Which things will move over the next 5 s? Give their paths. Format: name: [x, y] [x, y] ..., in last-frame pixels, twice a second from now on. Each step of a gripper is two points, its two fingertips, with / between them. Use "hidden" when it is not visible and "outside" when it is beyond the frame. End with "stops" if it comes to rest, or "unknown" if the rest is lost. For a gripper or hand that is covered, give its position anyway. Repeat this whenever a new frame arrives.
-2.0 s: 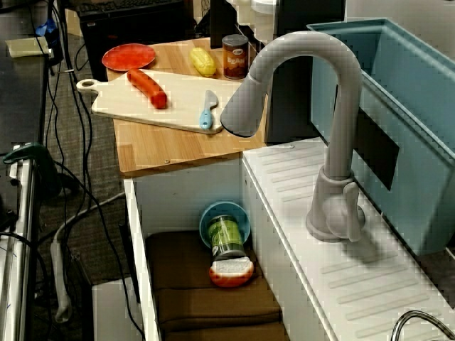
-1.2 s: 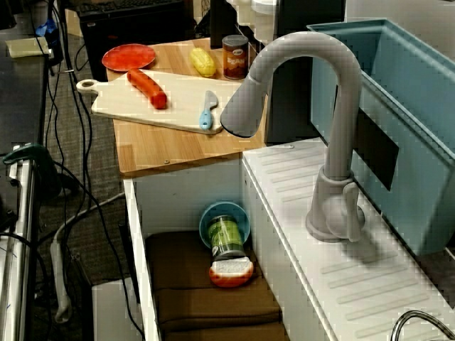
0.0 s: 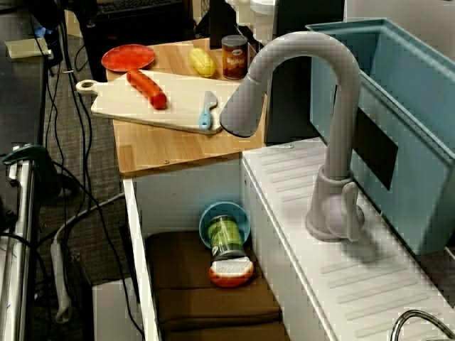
black robot gripper: [51, 30]/[87, 21] [57, 40]/[96, 27] [74, 46]/[112, 33] [88, 50]/[125, 39] [97, 48]/[135, 37] [105, 51]/[143, 39] [114, 54]/[151, 40] [125, 59]/[163, 45] [141, 77]/[181, 66] [148, 77]/[189, 70] [152, 77]/[193, 73]

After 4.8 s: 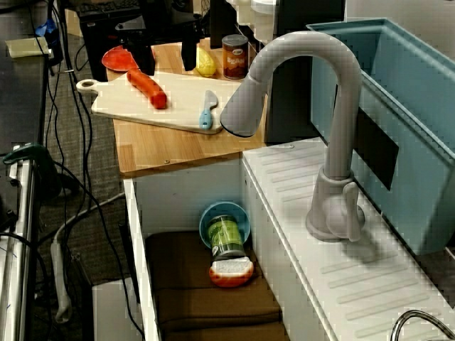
black robot gripper: [149, 75]/[190, 70] [156, 79]/[196, 76] [156, 78]/[196, 76] [162, 80]/[203, 78] [177, 89]/[215, 89] [179, 97]/[216, 98] [176, 109]/[213, 110] [180, 118]/[217, 118] [189, 122]/[226, 121] [196, 125]/[233, 124] [196, 125]/[230, 124]

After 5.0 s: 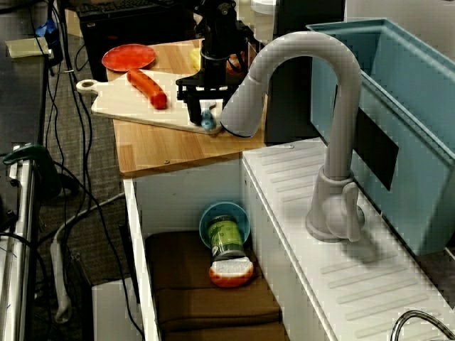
toy knife with blue handle: [208, 111] [212, 111] [210, 110] [207, 105] [205, 103] [202, 95] [198, 83] [189, 80] [181, 78] [172, 75] [164, 74]
black robot gripper: [196, 125]/[230, 124] [204, 123]/[222, 123] [201, 122]/[220, 121] [199, 118]/[218, 118] [196, 116]/[214, 116] [193, 108]/[212, 108] [190, 98]/[209, 97] [181, 95]/[200, 94] [172, 92]/[192, 91] [162, 89]/[183, 87] [155, 88]/[175, 86]

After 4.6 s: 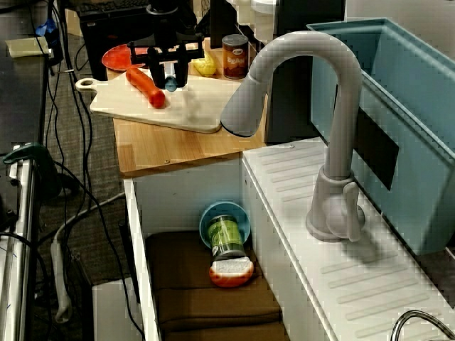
toy knife with blue handle: [170, 75] [162, 74] [155, 73] [150, 75] [147, 77] [145, 79] [142, 81] [141, 86] [141, 91] [141, 96] [142, 99]
black robot gripper: [161, 89]/[181, 87] [153, 88]/[174, 86] [145, 87]/[166, 85] [141, 88]/[161, 86] [138, 90]/[158, 88] [135, 93]/[155, 91] [133, 95]/[153, 93] [132, 99]/[151, 97] [132, 104]/[151, 102] [132, 108]/[151, 107] [133, 110]/[152, 108]

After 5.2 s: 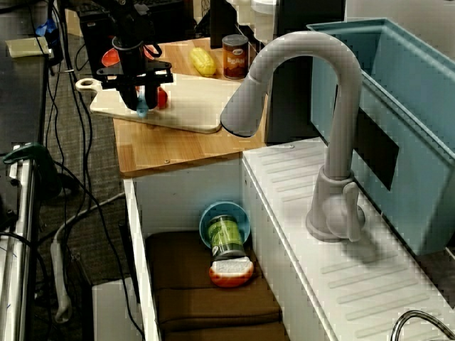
toy knife with blue handle: [142, 100] [144, 104] [145, 107] [147, 106] [150, 103] [151, 103] [151, 103] [151, 103] [150, 103] stops
red toy sausage: [146, 87] [145, 87] [144, 87] [142, 80] [139, 73] stops
black robot gripper: [133, 110]/[152, 109] [134, 113]/[154, 112] [136, 117]/[155, 115] [138, 117]/[157, 115] [138, 117]/[163, 115] [134, 117]/[169, 116] [132, 117]/[168, 116] [129, 118]/[164, 116] [133, 118]/[161, 116] [137, 117]/[159, 116] [138, 117]/[157, 116]

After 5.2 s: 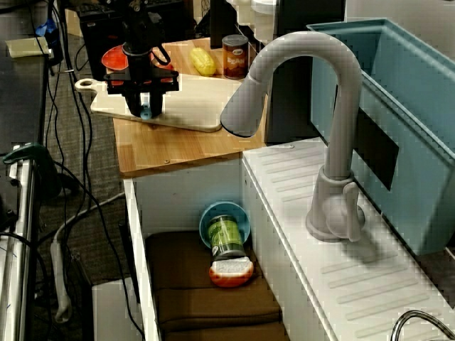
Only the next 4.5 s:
toy knife with blue handle: [146, 102] [152, 93] [156, 88] [160, 83] [163, 81] [162, 87] [162, 89] [159, 92] [157, 97] [158, 97]
black robot gripper: [136, 117]/[156, 116] [142, 108]/[163, 107] [146, 101]/[166, 102] [150, 95]/[170, 97] [151, 92]/[171, 96] [150, 95]/[170, 101] [150, 96]/[169, 103] [147, 97]/[165, 105] [145, 101]/[163, 109] [146, 102]/[164, 110]

